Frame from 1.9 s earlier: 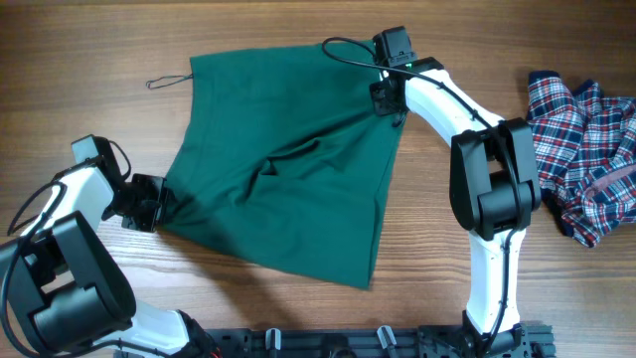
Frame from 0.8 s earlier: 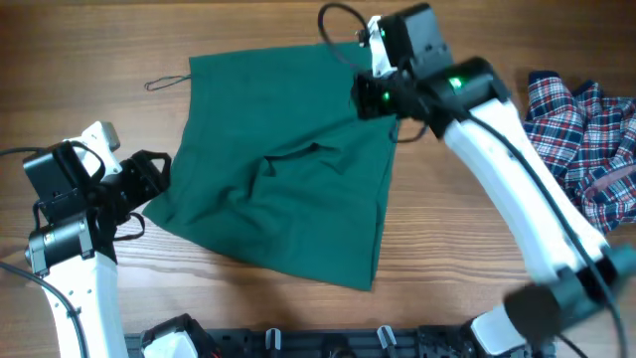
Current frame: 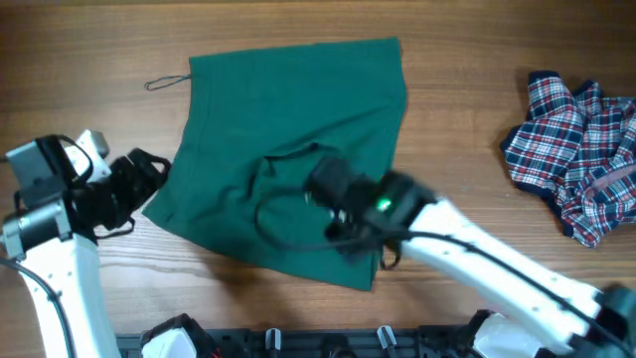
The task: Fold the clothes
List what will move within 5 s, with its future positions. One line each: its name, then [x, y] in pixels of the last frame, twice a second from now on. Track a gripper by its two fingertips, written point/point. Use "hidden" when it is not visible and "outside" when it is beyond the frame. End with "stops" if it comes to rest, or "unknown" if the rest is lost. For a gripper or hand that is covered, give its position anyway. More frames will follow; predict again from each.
green shorts: [291, 161] [291, 161] [291, 161] [291, 159] [291, 158] [291, 158] [291, 158] [291, 157] [286, 147] [286, 132] [286, 119]
robot's left gripper: [142, 191]/[169, 164] [155, 200]/[172, 163] [140, 206]/[154, 166] [143, 207]/[155, 171] [144, 235]/[159, 195] [171, 221]/[178, 192] [156, 241]/[161, 208] [168, 215]/[168, 215] [147, 205]/[147, 205] [158, 132]/[158, 132] [184, 96]/[184, 96]
robot's right gripper: [343, 240]/[361, 224] [339, 275]/[354, 241] [328, 301]/[339, 262] [349, 251]/[349, 251] [342, 251]/[343, 250] [343, 252]/[343, 250] [343, 252]/[344, 250] [348, 255]/[349, 252] [340, 232]/[340, 232] [367, 176]/[368, 176] [349, 120]/[349, 120]

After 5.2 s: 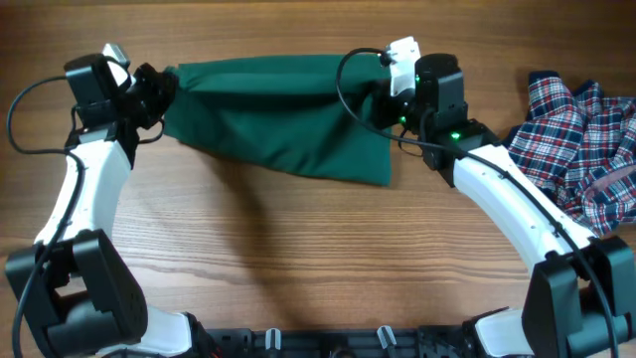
robot's left gripper: [175, 77]/[175, 77] [186, 68]/[187, 66] [211, 76]/[211, 76] [245, 125]/[245, 125] [243, 129]/[243, 129] [242, 127]/[242, 127] stops
robot's right gripper: [370, 85]/[370, 85] [372, 76]/[386, 72] [382, 116]/[386, 116] [364, 106]/[366, 106] [379, 90]/[379, 90] [357, 99]/[358, 99] [378, 79]/[379, 79] [362, 113]/[363, 113] [381, 62]/[384, 62] [309, 102]/[310, 101] [336, 43]/[338, 42]

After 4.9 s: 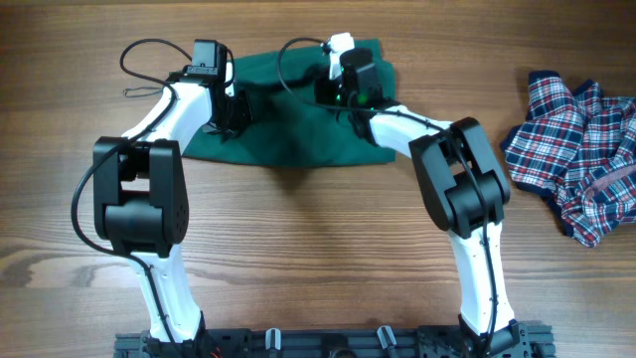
green shorts: [289, 108] [289, 108] [287, 109] [280, 112] [279, 128] [285, 149] stops
robot's left gripper: [242, 121]/[242, 121] [242, 74]/[242, 74] [258, 113]/[258, 113] [216, 141]/[218, 140] [228, 162]/[228, 162] [222, 111]/[223, 111] [259, 109]/[259, 109] [223, 105]/[223, 104] [277, 111]/[277, 111] [219, 134]/[219, 134] [234, 176]/[234, 176]
robot's right gripper: [317, 66]/[320, 66] [358, 69]/[358, 69] [347, 164]/[348, 164] [346, 137]/[346, 137] [366, 174]/[366, 174] [369, 142]/[370, 142] [365, 170]/[365, 170] [365, 170]/[365, 170] [365, 171]/[365, 171] [365, 171]/[366, 171] [358, 141]/[359, 141]

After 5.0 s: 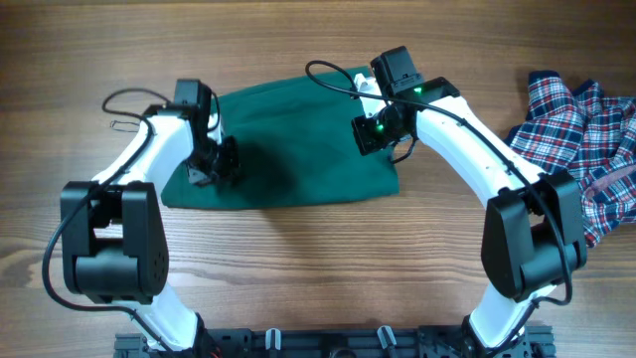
green shorts: [287, 148] [287, 148] [287, 148] [287, 148] [287, 148] [292, 146] [297, 147] [270, 139] [294, 141] [314, 142] [317, 142]
robot's left gripper: [234, 176]/[234, 176] [233, 185]/[233, 185] [179, 174]/[203, 154] [129, 197]/[148, 157] [158, 176]/[181, 148] [186, 157]/[197, 141] [198, 163]/[198, 162] [190, 120]/[190, 119] [311, 111]/[311, 111] [334, 128]/[351, 123] [295, 144]/[301, 142]
robot's right gripper: [358, 141]/[359, 141] [375, 155]/[376, 155] [379, 115]/[411, 112] [383, 111]/[419, 107] [382, 115]/[419, 112] [376, 117]/[415, 114] [380, 114]/[421, 110] [425, 111]/[475, 106] [427, 120]/[476, 114] [427, 127]/[476, 120] [392, 146]/[404, 143]

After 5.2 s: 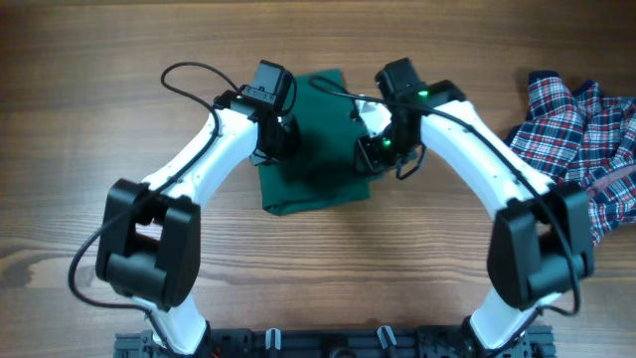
green shorts: [317, 142] [317, 142] [317, 142] [316, 149] [313, 161] [311, 172] [322, 163] [339, 146] [341, 148] [342, 148] [357, 153]
robot's left gripper: [285, 152]/[294, 148] [243, 113]/[268, 108] [251, 114]/[277, 107] [259, 171]/[260, 171] [247, 176]/[266, 170] [243, 129]/[266, 125] [243, 130]/[266, 127] [247, 132]/[271, 128] [285, 129]/[312, 129] [296, 144]/[321, 143] [295, 148]/[320, 146]
robot's right gripper: [356, 171]/[369, 167] [355, 132]/[379, 118] [362, 146]/[387, 133] [364, 152]/[390, 140] [362, 170]/[398, 167] [347, 201]/[384, 215] [367, 203]/[371, 205] [377, 146]/[399, 143] [386, 140]/[424, 155] [384, 156]/[400, 164] [435, 141]/[436, 141]

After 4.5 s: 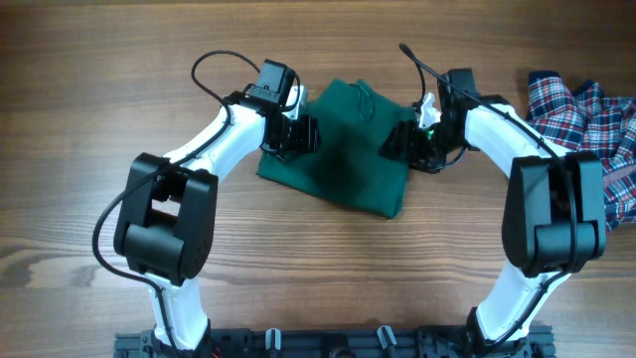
green shorts: [341, 148] [356, 153] [363, 154] [353, 148] [352, 148] [352, 148] [351, 145] [336, 139] [215, 130] [101, 129] [91, 129]
robot's left gripper: [296, 144]/[321, 143] [295, 148]/[320, 146] [265, 129]/[288, 125] [258, 119]/[283, 115] [258, 118]/[276, 114] [301, 144]/[327, 122] [336, 167]/[358, 150] [320, 149]/[320, 149] [212, 146]/[212, 145] [87, 140]/[87, 140] [86, 186]/[78, 141]
robot's right gripper: [381, 153]/[403, 164] [436, 142]/[437, 142] [359, 137]/[361, 136] [323, 141]/[347, 140] [335, 175]/[338, 175] [362, 134]/[385, 136] [367, 152]/[385, 156] [385, 160]/[401, 162] [388, 151]/[405, 153] stops

